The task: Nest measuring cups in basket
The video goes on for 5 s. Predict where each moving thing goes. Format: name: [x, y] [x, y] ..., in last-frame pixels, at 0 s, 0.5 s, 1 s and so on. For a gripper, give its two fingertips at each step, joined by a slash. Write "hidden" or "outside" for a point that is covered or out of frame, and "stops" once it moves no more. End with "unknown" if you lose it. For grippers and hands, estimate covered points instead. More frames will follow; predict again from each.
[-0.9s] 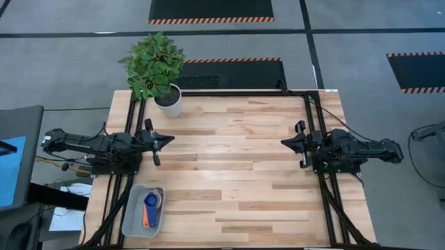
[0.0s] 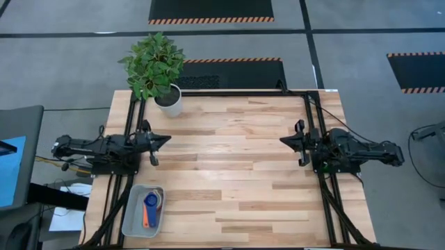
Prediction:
robot's right gripper: [281, 139]/[281, 139] [280, 151]/[280, 151] stops

